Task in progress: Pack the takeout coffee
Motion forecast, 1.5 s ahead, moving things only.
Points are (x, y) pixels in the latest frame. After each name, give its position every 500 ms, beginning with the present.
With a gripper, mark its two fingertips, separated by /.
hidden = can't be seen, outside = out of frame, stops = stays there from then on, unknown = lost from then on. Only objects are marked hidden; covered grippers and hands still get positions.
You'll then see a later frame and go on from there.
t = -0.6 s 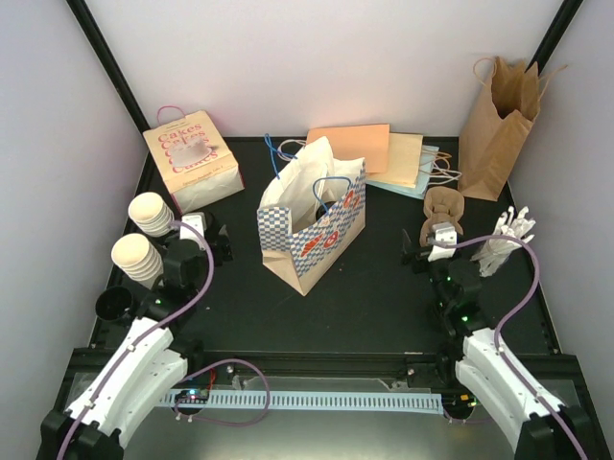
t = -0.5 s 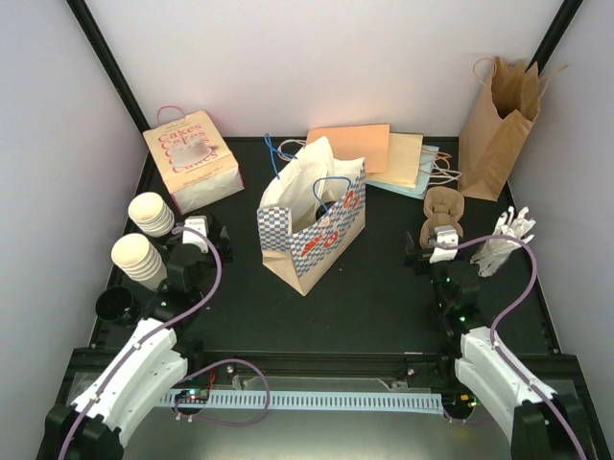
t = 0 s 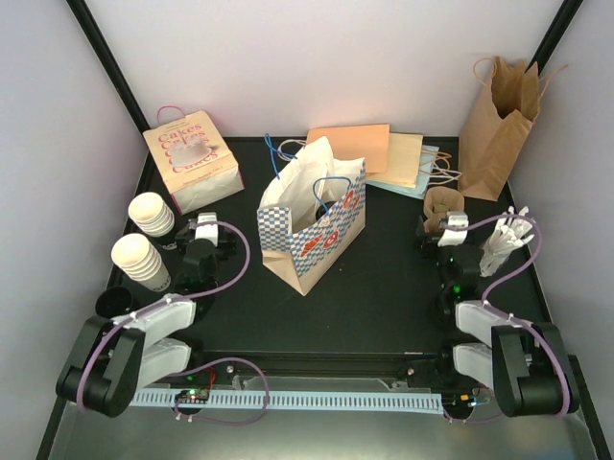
robot's left gripper: (188, 226)/(224, 224) (186, 213)/(221, 213) stops

